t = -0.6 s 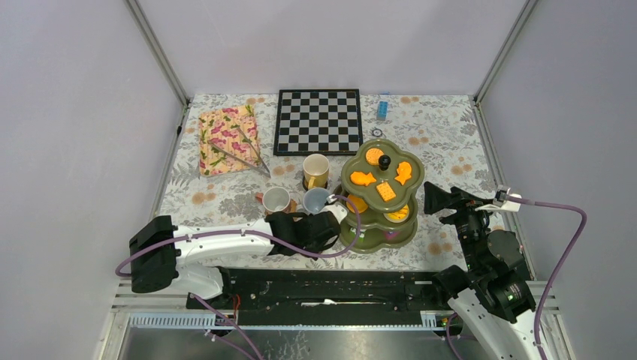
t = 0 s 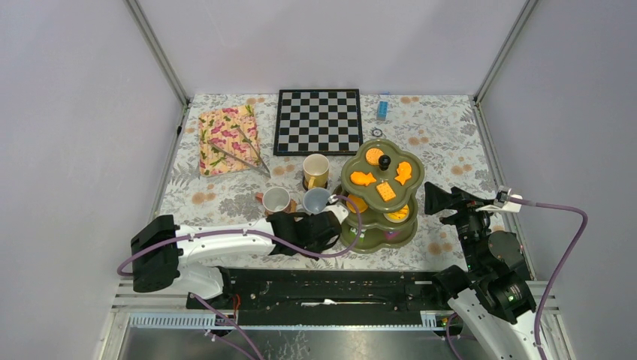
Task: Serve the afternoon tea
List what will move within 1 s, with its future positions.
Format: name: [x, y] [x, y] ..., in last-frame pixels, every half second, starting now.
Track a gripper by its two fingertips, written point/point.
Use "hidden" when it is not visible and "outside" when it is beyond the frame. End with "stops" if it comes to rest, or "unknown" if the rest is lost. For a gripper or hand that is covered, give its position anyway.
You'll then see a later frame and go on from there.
robot's left gripper: [316, 245]/[319, 247] [312, 237]/[325, 248] [299, 158]/[330, 175]
robot's right gripper: [426, 181]/[451, 185] [426, 181]/[451, 186] [449, 168]/[479, 176]

